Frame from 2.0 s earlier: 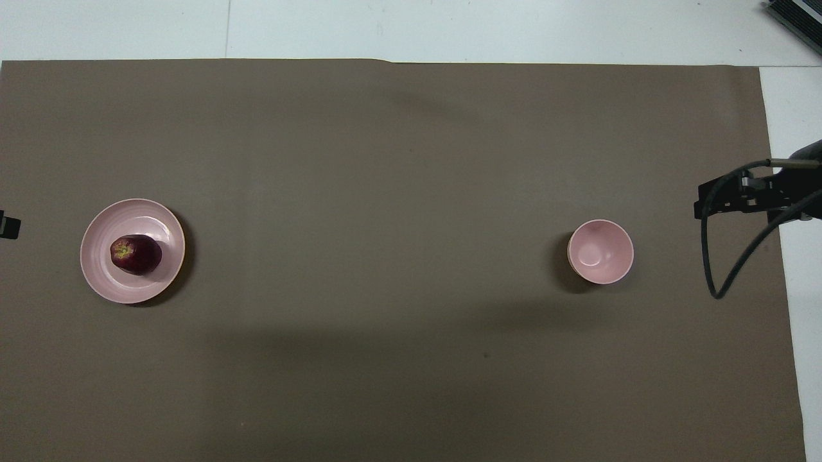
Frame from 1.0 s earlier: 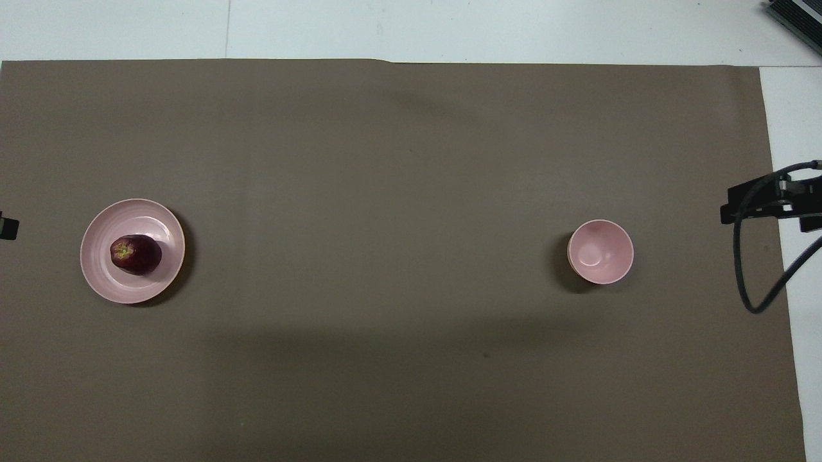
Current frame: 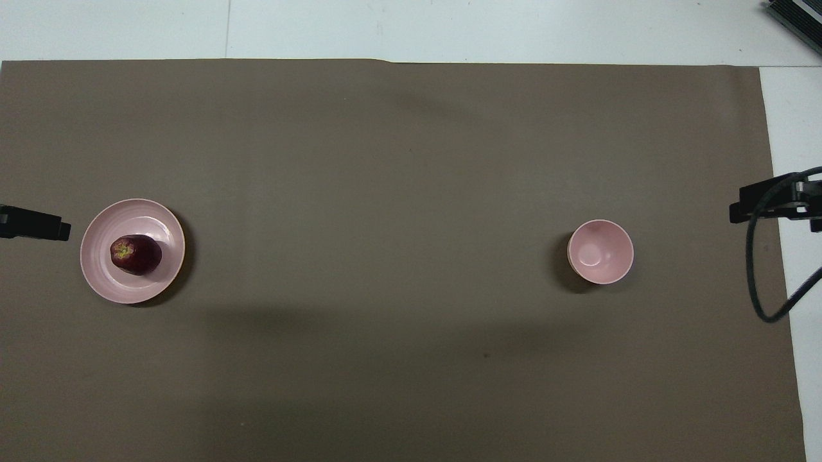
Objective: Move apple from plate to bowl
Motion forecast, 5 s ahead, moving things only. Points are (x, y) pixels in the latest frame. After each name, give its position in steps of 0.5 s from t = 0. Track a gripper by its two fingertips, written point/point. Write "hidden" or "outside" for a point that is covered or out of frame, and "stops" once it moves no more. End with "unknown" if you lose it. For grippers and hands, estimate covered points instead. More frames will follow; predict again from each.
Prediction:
dark red apple: (136, 254) (136, 254) (136, 254) (136, 254) (137, 254) (134, 253) (127, 249) (181, 245) (243, 241) (306, 241) (347, 245)
robot's left gripper: (60, 231)/outside (101, 241)/(42, 236) (128, 253)/(77, 250) (147, 262)/(99, 259) (152, 262)/(111, 259) (144, 259)/(115, 257) (136, 255)/(106, 253) (148, 243)/(117, 241) (255, 248)/(225, 249) (316, 246)/(287, 250) (363, 248)/(333, 254)
robot's right gripper: (812, 223)/(736, 214) (770, 217)/(700, 208) (701, 230)/(638, 217) (665, 233)/(606, 218) (649, 234)/(591, 218) (646, 236)/(588, 219) (629, 247)/(573, 227) (564, 268)/(515, 239) (488, 276)/(452, 232) (430, 272)/(407, 221) (395, 267)/(383, 214)

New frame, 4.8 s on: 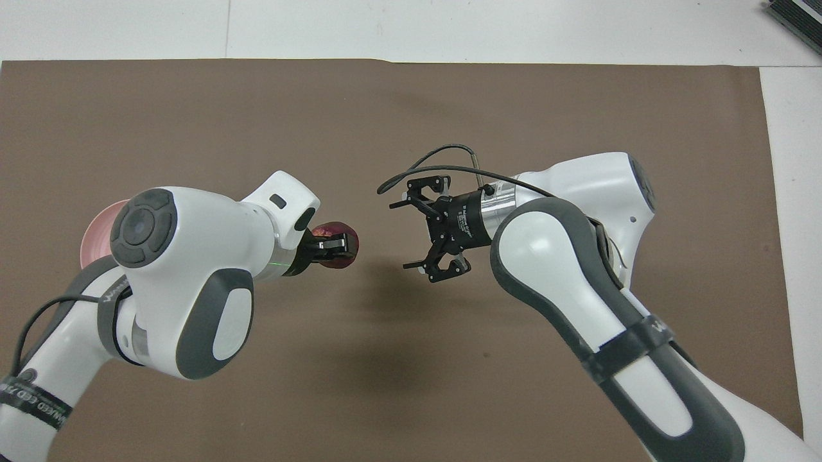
dark red apple: (335, 245) (366, 246) (382, 245) (390, 247) (429, 246) (491, 245) (580, 240) (604, 246) (602, 254) stops
robot's left gripper: (347, 249)/(317, 254) (389, 252)/(358, 257) (395, 251)/(364, 257) (399, 237)/(349, 247) (348, 231)/(295, 236) (236, 199)/(179, 189) (105, 179)/(32, 167) (35, 192)/outside (41, 198)/outside (41, 198)/outside (40, 209)/outside
robot's right gripper: (406, 263)/(393, 209) (381, 274)/(369, 222) (376, 269)/(366, 229) (381, 269)/(368, 230) (431, 263)/(410, 227) (498, 255)/(465, 230) (587, 230)/(549, 222) (629, 231)/(593, 237) (612, 247)/(579, 252) (624, 237)/(580, 243) (659, 218)/(610, 218)

